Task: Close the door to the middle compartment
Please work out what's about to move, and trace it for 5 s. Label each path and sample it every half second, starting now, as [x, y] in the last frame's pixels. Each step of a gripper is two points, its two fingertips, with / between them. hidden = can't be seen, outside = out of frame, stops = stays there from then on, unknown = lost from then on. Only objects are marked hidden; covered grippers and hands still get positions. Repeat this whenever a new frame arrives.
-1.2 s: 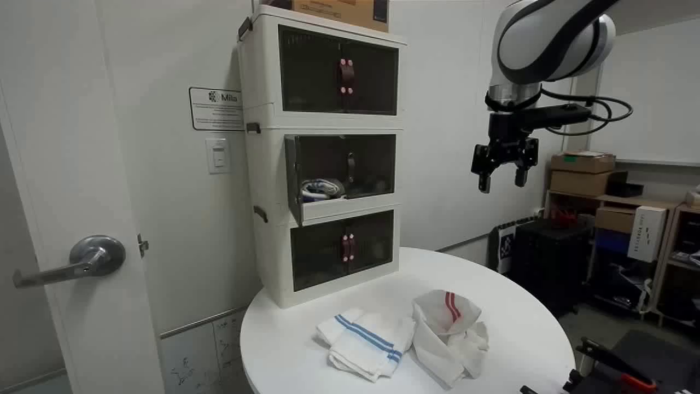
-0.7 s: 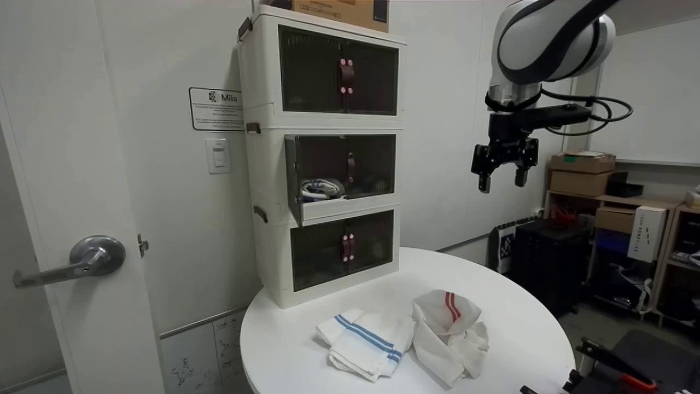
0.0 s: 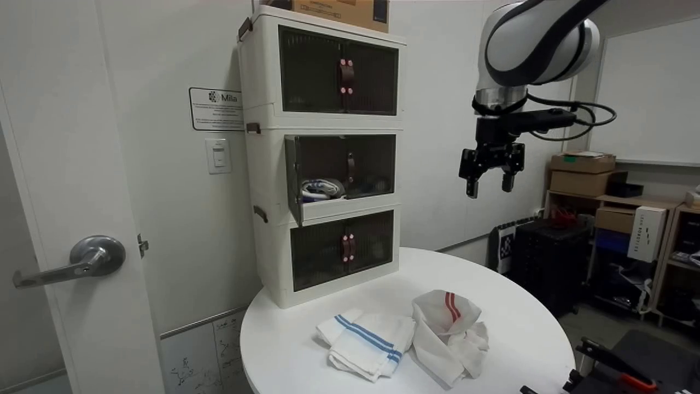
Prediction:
dark translucent cabinet door: [293, 178] [293, 178] [293, 178] [293, 178] [293, 178] [293, 178] [293, 178] [298, 178] [311, 175] [320, 172] [321, 170]
gripper: [506, 190]/[474, 197] [448, 185]/[418, 191] [402, 170]/[371, 172] [368, 156]/[335, 156] [346, 142]/[312, 141] [329, 135]/[292, 128] [320, 148]/[281, 145] [332, 153]/[298, 162] [347, 142]/[314, 153] [365, 129]/[336, 141] [368, 134]/[338, 143]

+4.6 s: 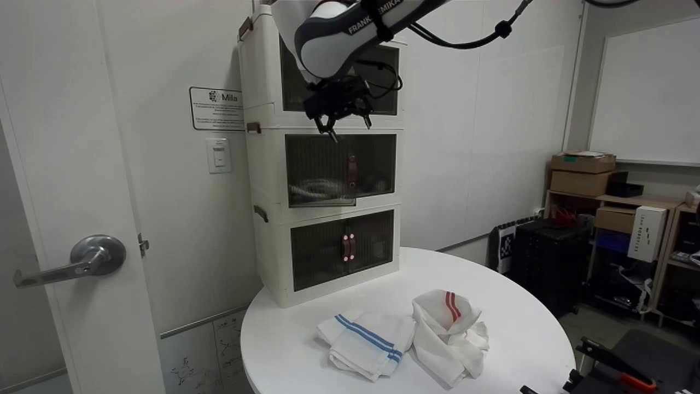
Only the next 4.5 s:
gripper: [368, 127]/[339, 139] [366, 136]/[335, 145] [361, 146]/[331, 150] [355, 157]/[325, 157] [344, 149]/[315, 149] [342, 154]/[314, 155] [369, 151]/[340, 154] [425, 161]/[397, 165] [452, 170]/[429, 170] [469, 176]/[449, 176]

